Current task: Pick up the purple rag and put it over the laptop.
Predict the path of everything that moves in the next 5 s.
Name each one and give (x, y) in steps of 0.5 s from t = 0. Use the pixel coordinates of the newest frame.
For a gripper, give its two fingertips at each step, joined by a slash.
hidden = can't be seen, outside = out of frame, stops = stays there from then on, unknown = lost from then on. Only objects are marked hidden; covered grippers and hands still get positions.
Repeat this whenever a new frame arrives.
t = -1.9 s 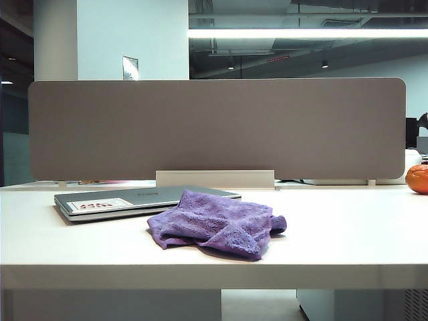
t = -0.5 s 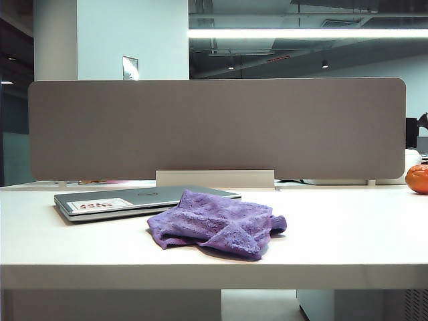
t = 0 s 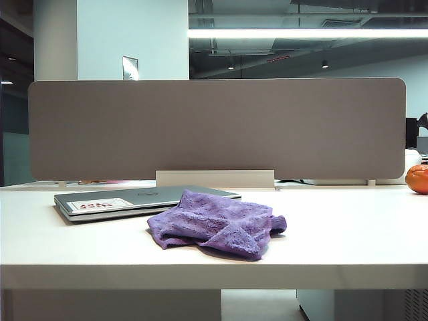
robot's left gripper: outside outside outside outside outside (68, 101)/(69, 99) (112, 143)/(114, 142) (151, 169)/(152, 168) (168, 185)/(170, 185) (156, 209)/(182, 200) (142, 220)/(190, 204)

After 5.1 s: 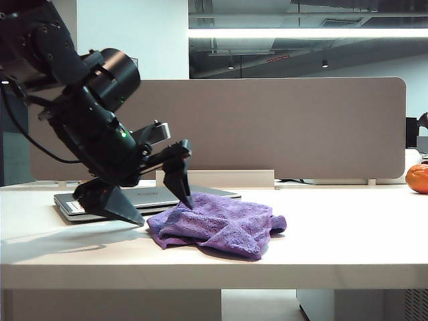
purple rag: (216, 225) (225, 226) (219, 208) (214, 191) (173, 170) (164, 153) (159, 172) (151, 186) stops
robot's left gripper: (143, 223)/(192, 208) (170, 227)/(208, 217) (185, 226)/(192, 224) (202, 154)/(204, 153) (169, 139)/(171, 139) (149, 123)/(151, 122) (141, 154)/(143, 154) (116, 175)/(140, 173) (92, 167)/(131, 164) (93, 118)/(95, 117) (68, 88)/(70, 88)

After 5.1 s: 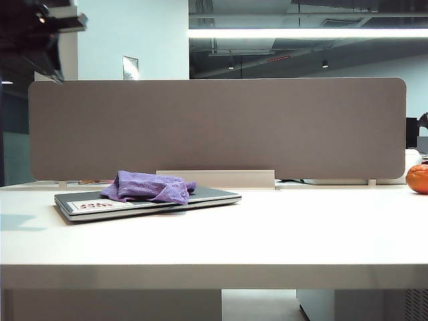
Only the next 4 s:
robot's left gripper: (62, 83)/(64, 83) (19, 52)/(20, 52) outside outside outside outside outside outside outside

